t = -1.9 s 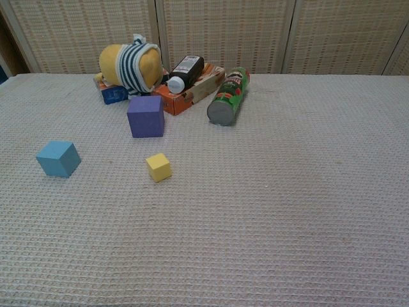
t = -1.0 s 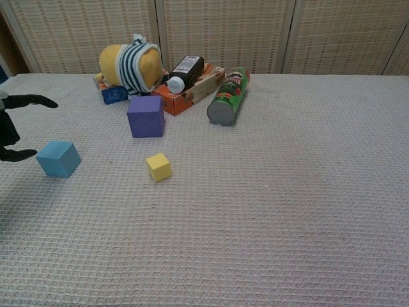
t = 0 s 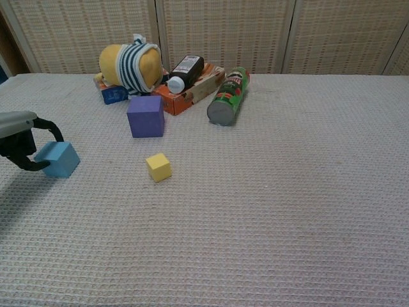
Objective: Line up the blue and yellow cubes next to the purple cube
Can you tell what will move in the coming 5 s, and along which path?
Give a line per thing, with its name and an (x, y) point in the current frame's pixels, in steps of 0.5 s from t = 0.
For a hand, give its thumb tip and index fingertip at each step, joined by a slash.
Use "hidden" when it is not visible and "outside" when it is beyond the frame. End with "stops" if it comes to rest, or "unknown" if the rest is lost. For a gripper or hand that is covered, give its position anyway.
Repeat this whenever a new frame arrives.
light blue cube: (58, 159) (73, 147) (120, 133) (148, 136) (143, 137) (144, 137) (144, 141) (144, 141) (144, 141) (144, 141) (146, 138)
grey robot hand with black fingers: (49, 163)/(61, 143) (66, 151)/(76, 131) (115, 137)/(123, 116) (144, 139)/(151, 119) (139, 140)/(145, 120) (140, 140)/(147, 119) (138, 143)/(147, 124) (130, 154)/(142, 136) (124, 167)/(140, 148) (124, 176)/(142, 154) (127, 175)/(145, 152)

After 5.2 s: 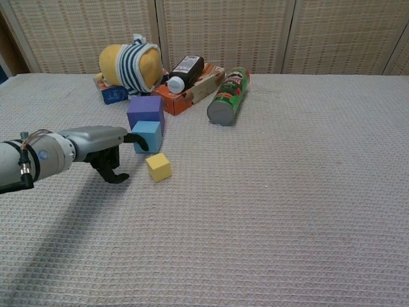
small yellow cube: (158, 167) (158, 167) (158, 167) (158, 167) (158, 167) (158, 167) (158, 167) (157, 165) (151, 161) (148, 157) (145, 157)
grey robot hand with black fingers: (128, 175)/(147, 150) (130, 175)/(148, 148) (131, 173)/(150, 147) (132, 177)/(150, 145) (135, 181)/(154, 141) (147, 174)/(162, 151) (156, 174)/(171, 153) (155, 174)/(165, 157) (147, 168)/(155, 153) (143, 162)/(151, 148) (140, 160)/(147, 147)

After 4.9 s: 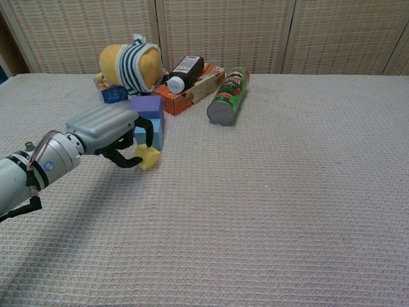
small yellow cube: (146, 157) (142, 160) (141, 160) (140, 159) (140, 158) (142, 156) (145, 155) (153, 153) stops
grey robot hand with black fingers: (142, 159)/(149, 146) (133, 162)/(139, 152) (122, 177)/(133, 163) (113, 180)/(127, 165) (112, 176)/(126, 160) (115, 175)/(130, 158) (119, 175)/(132, 159) (120, 172)/(134, 154) (114, 170)/(129, 152) (121, 185)/(143, 155) (132, 197)/(159, 159)

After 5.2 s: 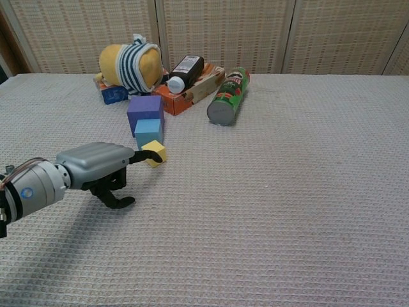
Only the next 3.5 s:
grey robot hand with black fingers: (134, 200)/(161, 161) (134, 200)/(160, 164) (132, 198)/(157, 162) (127, 194)/(151, 161) (120, 191)/(144, 162) (125, 191)/(149, 160) (124, 191)/(149, 159) (118, 194)/(147, 155)

